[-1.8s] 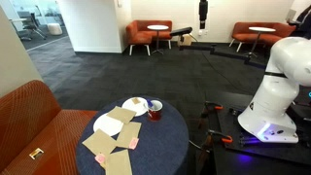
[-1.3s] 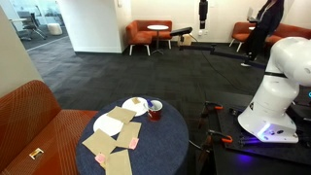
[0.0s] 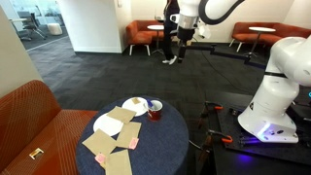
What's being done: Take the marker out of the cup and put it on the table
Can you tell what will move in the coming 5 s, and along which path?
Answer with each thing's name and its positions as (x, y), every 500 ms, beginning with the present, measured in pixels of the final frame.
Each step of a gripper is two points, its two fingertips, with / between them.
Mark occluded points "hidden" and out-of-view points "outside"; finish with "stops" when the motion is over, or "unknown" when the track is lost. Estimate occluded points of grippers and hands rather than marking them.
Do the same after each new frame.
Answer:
grey marker with blue cap: (153, 107) (153, 107) (153, 107) (153, 107) (153, 107) (153, 107) (153, 107) (153, 107) (152, 107) (152, 101) (150, 92)
gripper: (179, 54)/(179, 62) (170, 67)/(169, 75) (164, 77)/(161, 85) (157, 84)/(154, 93) (153, 90)/(150, 99) (151, 96)/(148, 103) (150, 98)/(148, 104) (150, 101)/(149, 103) (149, 100)/(148, 103) (148, 94)/(147, 96) (144, 81)/(144, 84)

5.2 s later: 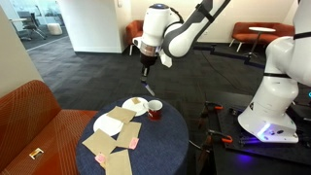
grey marker with blue cap: (149, 89) (148, 93) (153, 99) (154, 106) (153, 111) (153, 116) (155, 125) (158, 129) (159, 134) (154, 140) (149, 144)
gripper: (143, 79)/(142, 82) (142, 85)/(142, 88) (146, 93)/(147, 96) (146, 102)/(148, 105) (145, 106)/(148, 109) (144, 115)/(148, 117) (147, 125)/(151, 128) (152, 131)/(156, 133) (153, 135)/(157, 137) (147, 141)/(151, 142) (141, 143)/(149, 147)

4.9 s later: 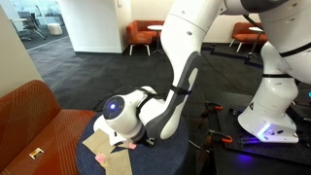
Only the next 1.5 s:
gripper: (142, 143)/(148, 145) (136, 141)/(151, 148) (131, 134)/(146, 143) (126, 120)/(141, 131)

